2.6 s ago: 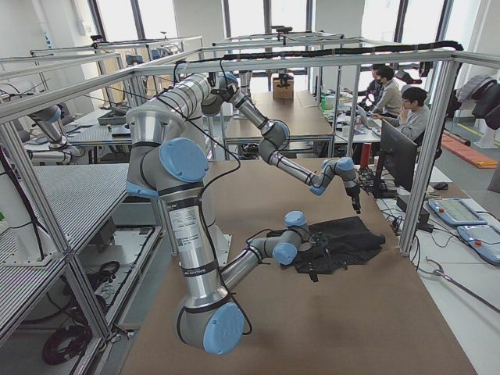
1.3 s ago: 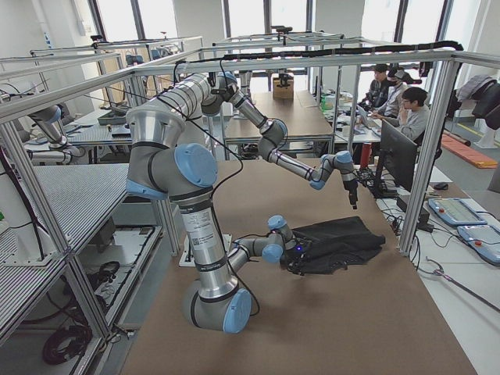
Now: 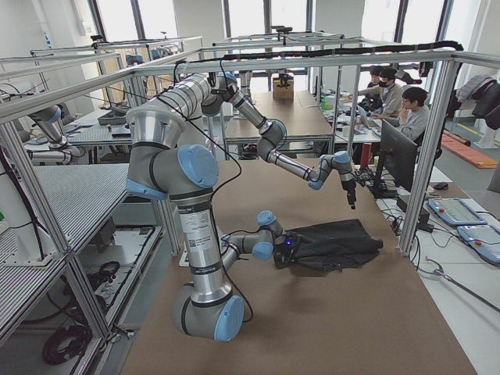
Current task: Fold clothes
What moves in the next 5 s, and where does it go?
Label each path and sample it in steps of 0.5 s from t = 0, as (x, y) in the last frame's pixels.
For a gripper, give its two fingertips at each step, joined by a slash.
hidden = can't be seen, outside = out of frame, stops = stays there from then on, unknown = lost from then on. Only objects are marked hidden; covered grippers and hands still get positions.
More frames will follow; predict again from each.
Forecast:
black garment: (325, 245) (321, 247) (317, 249) (314, 251) (313, 251) (313, 251) (314, 251) (315, 252) (316, 258) stops
left gripper: (293, 262)/(291, 260) (288, 261)/(286, 259) (284, 260)/(282, 258) (279, 259)/(277, 257) (289, 255)/(287, 253) (300, 250)/(298, 249) (311, 259)/(309, 258) (322, 273)/(320, 271) (328, 288)/(325, 286) (320, 282)/(318, 281) (308, 270)/(306, 269)

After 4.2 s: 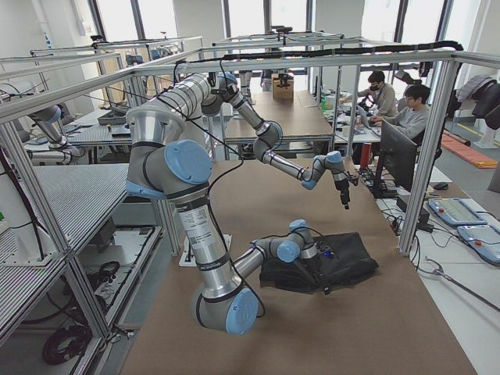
black garment: (316, 262) (316, 262) (316, 262) (317, 262) (318, 264) (319, 265) (319, 265) (319, 265) (320, 266) (323, 267) (325, 269)
left gripper: (328, 294)/(326, 292) (316, 276)/(313, 274) (305, 274)/(302, 273) (298, 284)/(295, 283) (308, 285)/(306, 284) (318, 284)/(315, 282) (327, 275)/(324, 274) (347, 271)/(344, 270) (359, 274)/(356, 273) (366, 282)/(363, 280) (370, 286)/(368, 285)

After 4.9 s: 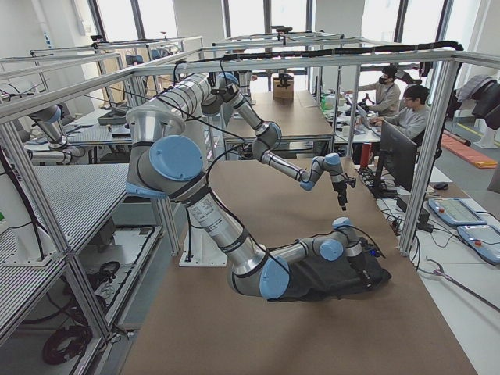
left gripper: (371, 288)/(369, 286) (365, 283)/(363, 281) (359, 281)/(356, 279) (350, 284)/(347, 281) (343, 283)/(343, 280) (336, 283)/(339, 278) (334, 283)/(338, 278) (335, 285)/(340, 278) (337, 286)/(341, 279) (337, 286)/(341, 280) (339, 287)/(342, 283)

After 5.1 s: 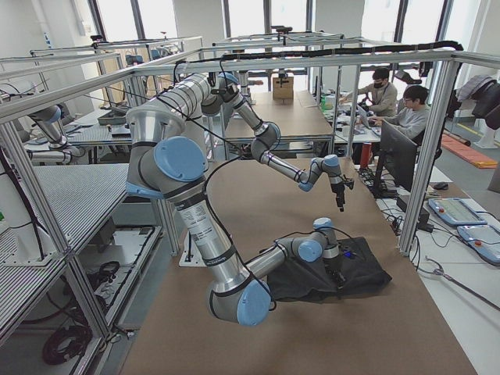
black garment: (326, 270) (327, 273) (328, 275) (329, 277) (329, 277) (329, 277) (329, 277) (328, 277) (327, 275) (320, 265) (314, 256)
left gripper: (341, 288)/(342, 285) (344, 286)/(344, 283) (347, 284)/(346, 282) (348, 283)/(345, 281) (343, 284)/(341, 283) (340, 287)/(338, 285) (340, 291)/(338, 289) (340, 292)/(337, 291) (339, 292)/(337, 290) (336, 289)/(334, 287) (333, 286)/(331, 284)
right gripper: (341, 212)/(343, 211) (340, 212)/(343, 211) (340, 212)/(342, 212) (334, 217)/(336, 216) (317, 230)/(319, 229) (306, 240)/(309, 238) (303, 244)/(305, 243) (302, 245)/(304, 243) (301, 242)/(304, 241) (299, 235)/(301, 233) (296, 227)/(299, 226)

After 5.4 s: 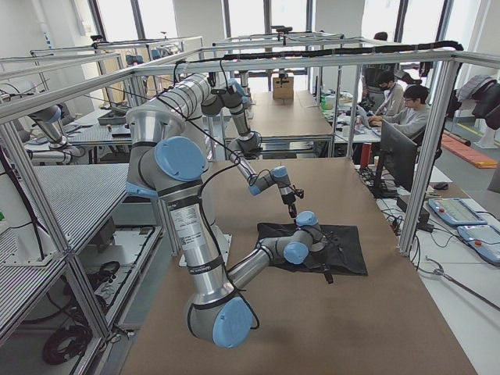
left gripper: (331, 284)/(329, 282) (317, 274)/(315, 271) (303, 265)/(303, 261) (297, 265)/(300, 260) (296, 265)/(300, 260) (293, 265)/(296, 260) (285, 264)/(288, 260) (276, 265)/(279, 261) (267, 269)/(268, 264) stops
right gripper: (295, 222)/(297, 220) (283, 217)/(286, 215) (272, 213)/(275, 210) (262, 221)/(265, 218) (261, 223)/(264, 219) (260, 223)/(263, 220) stops

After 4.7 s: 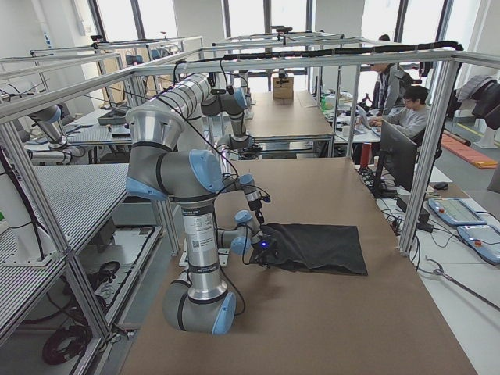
left gripper: (266, 268)/(268, 263) (266, 267)/(268, 263) (265, 267)/(267, 263) (266, 266)/(267, 262) (267, 266)/(268, 262) (267, 266)/(268, 263) (268, 266)/(269, 263) (269, 266)/(269, 264) (269, 267)/(269, 265) (265, 261)/(265, 259) (260, 254)/(260, 251)
right gripper: (261, 225)/(263, 223) (261, 225)/(263, 223) (261, 225)/(263, 223) (261, 225)/(263, 223) (261, 225)/(263, 223) (261, 225)/(263, 223) (261, 225)/(263, 223) (261, 225)/(263, 223) (261, 225)/(263, 223) (258, 220)/(260, 218) (255, 214)/(257, 213)

